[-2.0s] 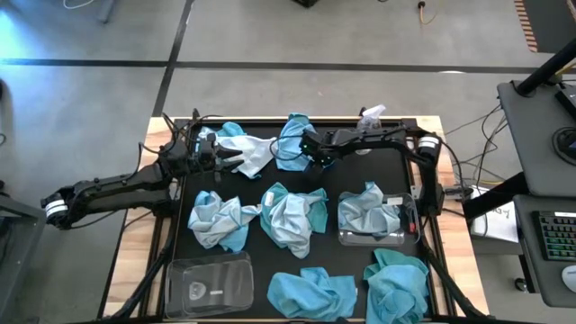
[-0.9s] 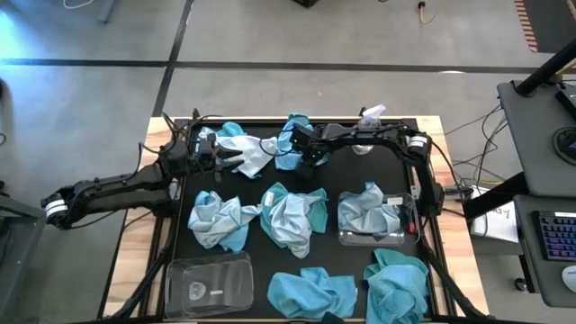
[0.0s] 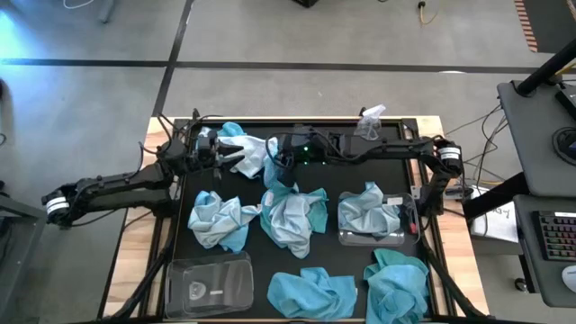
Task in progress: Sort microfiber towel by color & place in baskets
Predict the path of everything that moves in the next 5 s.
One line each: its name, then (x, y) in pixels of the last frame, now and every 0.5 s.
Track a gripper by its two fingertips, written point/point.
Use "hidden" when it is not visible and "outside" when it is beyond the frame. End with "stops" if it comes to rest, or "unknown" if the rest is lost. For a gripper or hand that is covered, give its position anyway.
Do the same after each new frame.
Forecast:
blue microfiber towel: (278, 169) (279, 172) (281, 169) (281, 165) (280, 168) (262, 192) (243, 216) (221, 248) (207, 279) (214, 281) (222, 283)
robot's left gripper: (244, 148)/(245, 156) (259, 152)/(259, 160) (273, 150)/(274, 157) (275, 155)/(275, 155) (274, 156)/(274, 156) (259, 171)/(259, 171) (231, 200)/(230, 200) (196, 247)/(196, 247) (205, 262)/(205, 262) (203, 284)/(203, 284) (215, 280)/(213, 282)
robot's right gripper: (272, 154)/(272, 154) (265, 154)/(265, 154) (264, 154)/(264, 154) (270, 154)/(270, 154) (293, 156)/(295, 149) (307, 163)/(310, 155) (309, 163)/(312, 157) (314, 169)/(317, 164) (313, 182)/(315, 177) stops

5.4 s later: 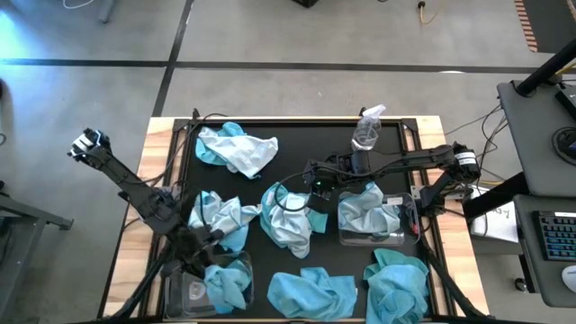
blue microfiber towel: (227, 284) (221, 282) (217, 281) (216, 283) stops
robot's left gripper: (216, 278)/(212, 282) (208, 265)/(208, 268) (206, 270)/(206, 273) (194, 282)/(194, 284) (185, 285)/(187, 287) (204, 275)/(204, 279) (216, 264)/(214, 268) (210, 259)/(208, 263) (211, 241)/(207, 246) (214, 220)/(211, 226) (204, 206)/(201, 213)
robot's right gripper: (313, 185)/(315, 181) (313, 185)/(315, 181) (313, 185)/(315, 181) (313, 185)/(315, 181) (313, 185)/(315, 181) (313, 185)/(314, 181) (312, 185)/(314, 181) (312, 185)/(314, 181) (310, 185)/(312, 180) (309, 175)/(311, 171) (309, 168)/(311, 164)

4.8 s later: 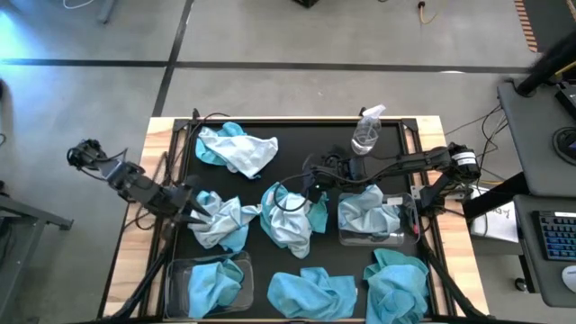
robot's left gripper: (210, 217)/(207, 223) (203, 173)/(203, 179) (196, 153)/(199, 158) (205, 163)/(207, 168) (210, 166)/(212, 172) (211, 157)/(214, 162) (217, 154)/(220, 159) (222, 156)/(224, 161) (225, 157)/(227, 161) (236, 153)/(238, 157) (236, 154)/(238, 158)

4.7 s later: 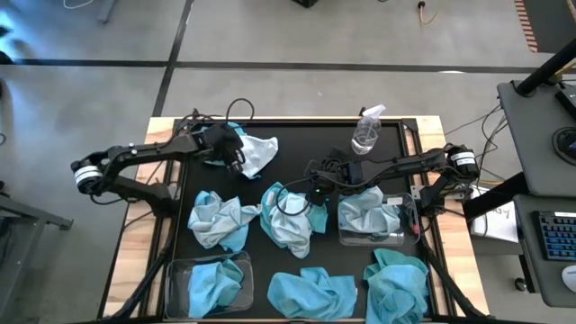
white microfiber towel: (245, 152) (245, 152) (246, 153) (252, 154) (258, 156) (265, 157) (266, 162) (265, 168) (265, 174) (263, 180) (261, 184)
blue microfiber towel: (221, 145) (221, 145) (223, 145) (228, 149) (235, 155) (241, 160) (244, 161) (246, 160) stops
robot's left gripper: (235, 148)/(238, 152) (233, 155)/(235, 159) (234, 158)/(237, 162) (238, 162)/(238, 162) (253, 164)/(253, 164) (262, 154)/(262, 154) (264, 136)/(264, 136) (270, 141)/(270, 141) (264, 159)/(264, 159) (266, 172)/(266, 172) (267, 171)/(267, 171)
robot's right gripper: (314, 172)/(316, 168) (314, 172)/(316, 168) (314, 172)/(316, 168) (314, 172)/(316, 168) (314, 172)/(316, 168) (314, 172)/(316, 169) (317, 175)/(319, 171) (285, 163)/(287, 159) (284, 163)/(286, 159) (283, 163)/(285, 159) (280, 170)/(281, 165)

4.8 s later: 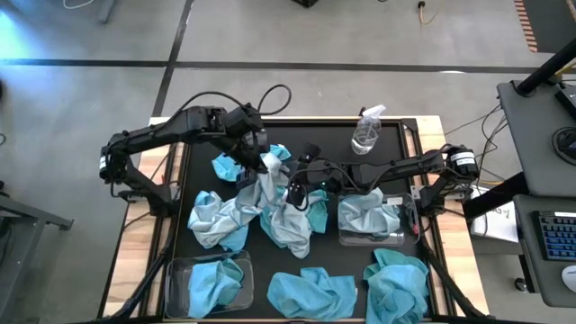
white microfiber towel: (261, 184) (262, 184) (262, 184) (264, 186) (266, 188) (268, 191) (284, 191) (306, 191) (344, 196) (344, 222) (349, 232)
robot's left gripper: (267, 171)/(267, 171) (267, 172)/(267, 172) (267, 171)/(267, 171) (267, 171)/(267, 171) (267, 171)/(267, 171) (254, 161)/(254, 163) (230, 138)/(234, 148) (225, 128)/(230, 138) (226, 122)/(231, 131) (227, 117)/(232, 126) (228, 117)/(233, 125)
robot's right gripper: (280, 169)/(282, 164) (278, 169)/(280, 165) (278, 170)/(279, 167) (279, 169)/(279, 169) (279, 169)/(279, 169) (281, 170)/(281, 170) (289, 172)/(289, 172) (324, 171)/(324, 171) (348, 178)/(348, 178) (362, 197)/(362, 197) (374, 200)/(374, 200)

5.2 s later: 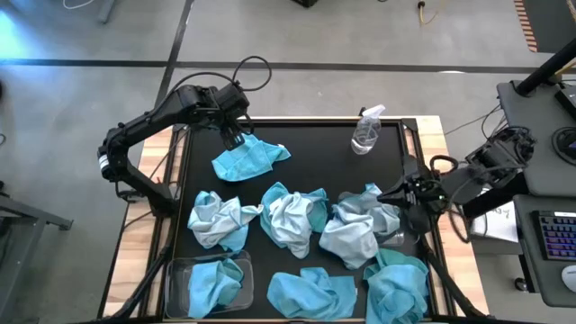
white microfiber towel: (351, 235) (351, 235) (351, 235) (351, 235) (352, 236) (355, 237) (358, 234) (361, 229) (368, 223) stops
robot's right gripper: (377, 200)/(377, 200) (360, 217)/(360, 217) (361, 232)/(362, 229) (360, 235)/(361, 225) (366, 223)/(366, 222) (378, 214)/(378, 214) (384, 209)/(384, 209) (381, 200)/(381, 200) (385, 189)/(385, 189) (393, 179)/(393, 179) (377, 193)/(377, 193)

